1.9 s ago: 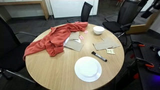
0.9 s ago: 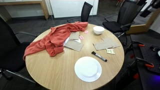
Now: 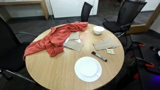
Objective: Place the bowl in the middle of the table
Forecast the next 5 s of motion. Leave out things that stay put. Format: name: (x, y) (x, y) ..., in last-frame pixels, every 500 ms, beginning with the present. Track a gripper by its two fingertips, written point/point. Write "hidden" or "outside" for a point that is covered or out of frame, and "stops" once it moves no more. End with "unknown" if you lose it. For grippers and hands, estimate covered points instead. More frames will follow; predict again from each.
gripper: outside/(118, 1) (114, 1)/(111, 5) (114, 2)/(111, 6) (112, 9)/(108, 13) (108, 17)/(103, 20) (107, 19)/(102, 23) (106, 19)/(102, 23) (105, 19)/(100, 23) (103, 23)/(99, 26) (102, 25)/(99, 28) (100, 27)/(96, 31)

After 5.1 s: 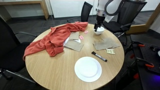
white bowl: (99, 30) (99, 30) (100, 30) (97, 30) (94, 31) (89, 35) (86, 39) (85, 40) stops
gripper: (99, 27)/(96, 31) (98, 29)/(95, 32) (97, 31)/(96, 32) (95, 31)/(95, 32) (92, 33)/(92, 34) (87, 37)/(87, 38) (84, 42)/(83, 42) (83, 44)/(82, 45) (84, 43)/(82, 47) (85, 37)/(80, 43) (89, 30)/(85, 36)

